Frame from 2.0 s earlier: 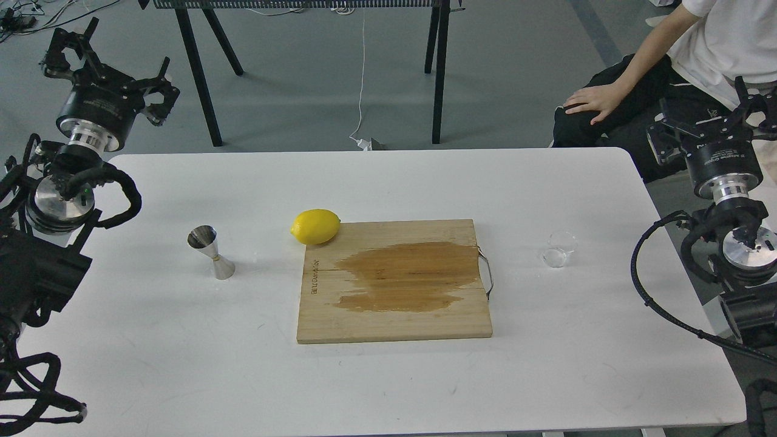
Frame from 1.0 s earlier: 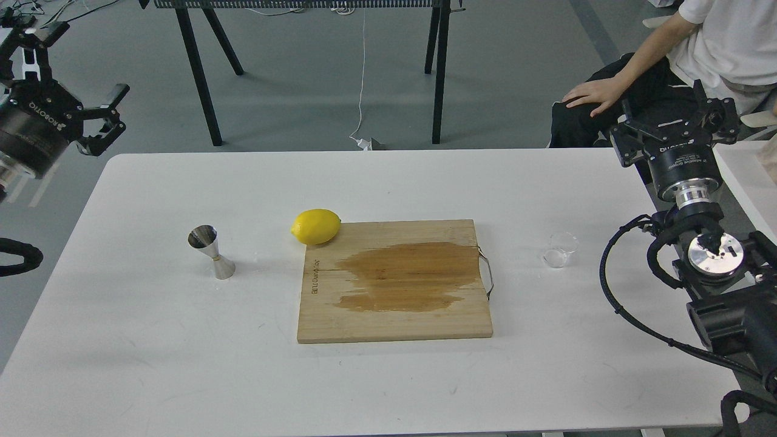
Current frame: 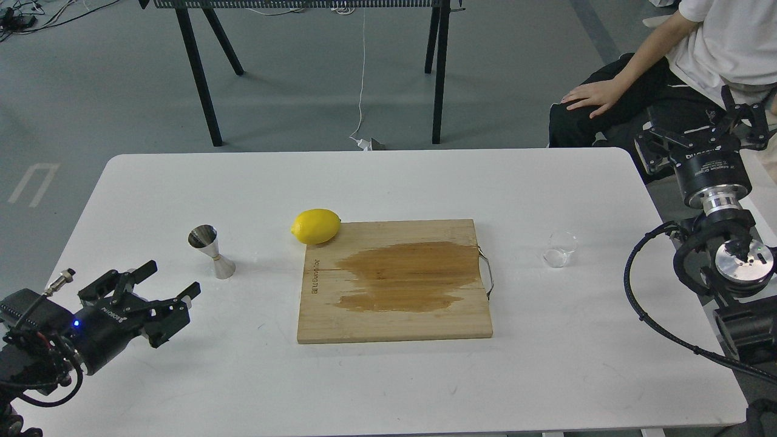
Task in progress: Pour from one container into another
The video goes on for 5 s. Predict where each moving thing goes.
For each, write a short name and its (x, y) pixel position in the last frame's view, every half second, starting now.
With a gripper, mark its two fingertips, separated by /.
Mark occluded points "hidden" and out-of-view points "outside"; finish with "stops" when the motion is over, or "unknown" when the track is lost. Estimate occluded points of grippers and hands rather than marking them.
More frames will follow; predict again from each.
steel jigger: (211, 251) (211, 251) (211, 251) (211, 251) (210, 250) (206, 236) (260, 197) (380, 174) (403, 226) (391, 232) (394, 241)
robot's left gripper: (200, 287)/(160, 266) (206, 291)/(174, 278) (220, 269)/(188, 257) (232, 264)/(207, 255) (226, 253)/(213, 248) (220, 248)/(217, 247) (272, 150)/(269, 149) (394, 181)/(391, 179) (413, 230)/(411, 229) (401, 237)/(397, 235) (409, 249)/(399, 243)
robot's right gripper: (724, 88)/(655, 107) (732, 93)/(663, 113) (733, 94)/(664, 114) (733, 94)/(664, 114) (724, 96)/(657, 117) (723, 97)/(656, 118) (759, 89)/(687, 112) outside/(707, 120) stops

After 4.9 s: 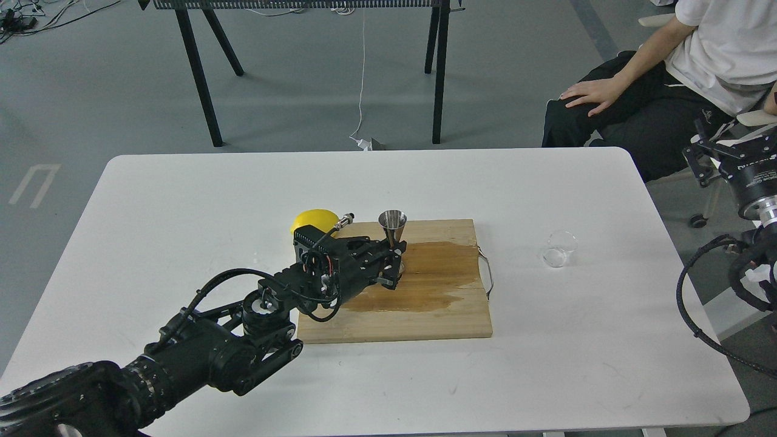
robot's left gripper: (405, 248)/(397, 243) (413, 249)/(397, 239) (417, 256)/(392, 240) (406, 272)/(377, 252) (331, 249)/(294, 226) (267, 141)/(233, 139) (110, 8)/(148, 58) (65, 29)/(133, 64) (66, 31)/(132, 66) (71, 34)/(136, 70) (98, 44)/(154, 84)
robot's right gripper: outside/(704, 119) outside/(704, 119) outside/(704, 119) outside/(705, 119) outside/(729, 116) outside/(735, 152) outside/(721, 194) (679, 246)/(624, 257) (613, 260)/(566, 266) (589, 255)/(544, 263) (591, 252)/(545, 259)

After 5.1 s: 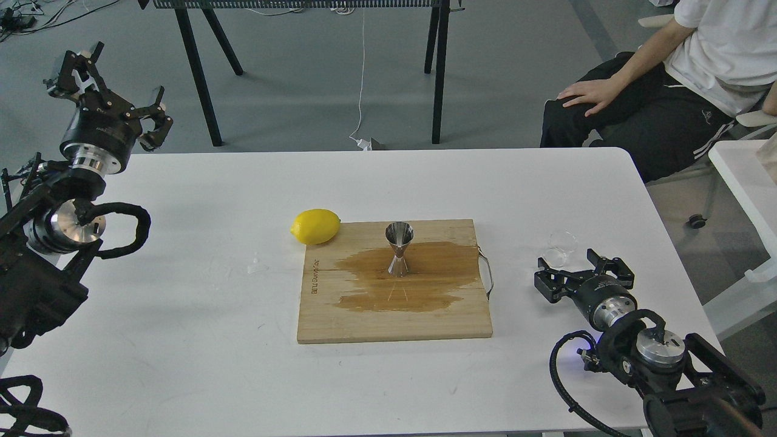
small clear glass cup: (560, 249) (560, 249) (560, 249) (560, 249) (560, 249) (528, 229) (485, 203) (448, 187) (427, 187) (420, 198) (422, 204)
robot's right gripper: (590, 253)/(544, 260) (588, 246)/(544, 253) (576, 240)/(536, 247) (575, 246)/(541, 251) (565, 243)/(548, 245) (554, 218)/(536, 222) (504, 190)/(488, 201) (444, 166)/(431, 181) (432, 166)/(422, 183) (419, 175)/(412, 192) (425, 183)/(420, 199)

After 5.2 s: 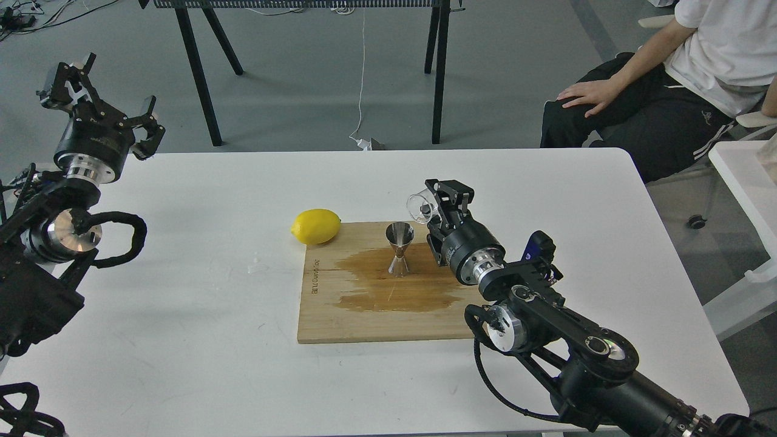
small clear glass cup: (422, 206) (421, 203) (416, 205) (412, 209) (414, 208) (411, 207) (408, 205) (403, 206) (394, 207) (393, 201) (419, 183)
robot's right gripper: (429, 184)/(426, 200) (427, 180)/(424, 196) (419, 186)/(418, 201) (416, 185)/(417, 199) (418, 183)/(420, 197) (415, 184)/(417, 198) (411, 181)/(414, 195) (398, 187)/(402, 200) (391, 186)/(397, 198) (389, 185)/(394, 196) (418, 155)/(415, 170)

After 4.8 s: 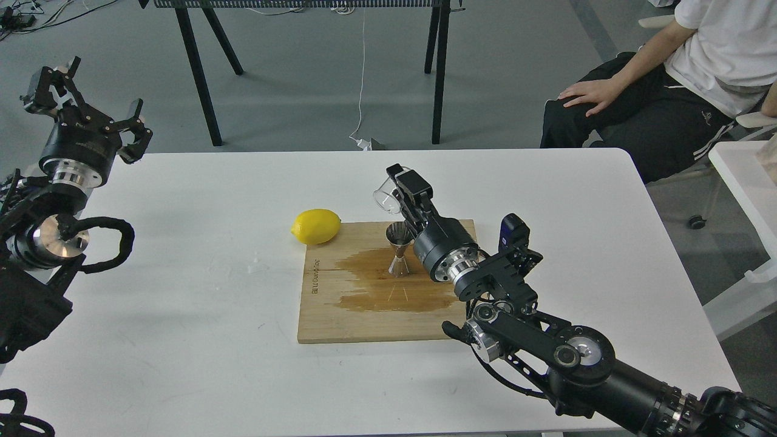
small clear glass cup: (392, 193) (464, 168) (539, 200) (555, 237) (559, 242) (563, 247) (566, 250) (569, 252) stops
robot's right gripper: (394, 168)/(396, 182) (470, 150)/(459, 165) (549, 197)/(533, 202) (559, 233)/(543, 235) (569, 247)/(548, 249) (573, 246)/(545, 248) (577, 247)/(543, 250) (588, 249)/(544, 252) (586, 249)/(544, 253) (589, 250)/(546, 253) (605, 213)/(557, 219)

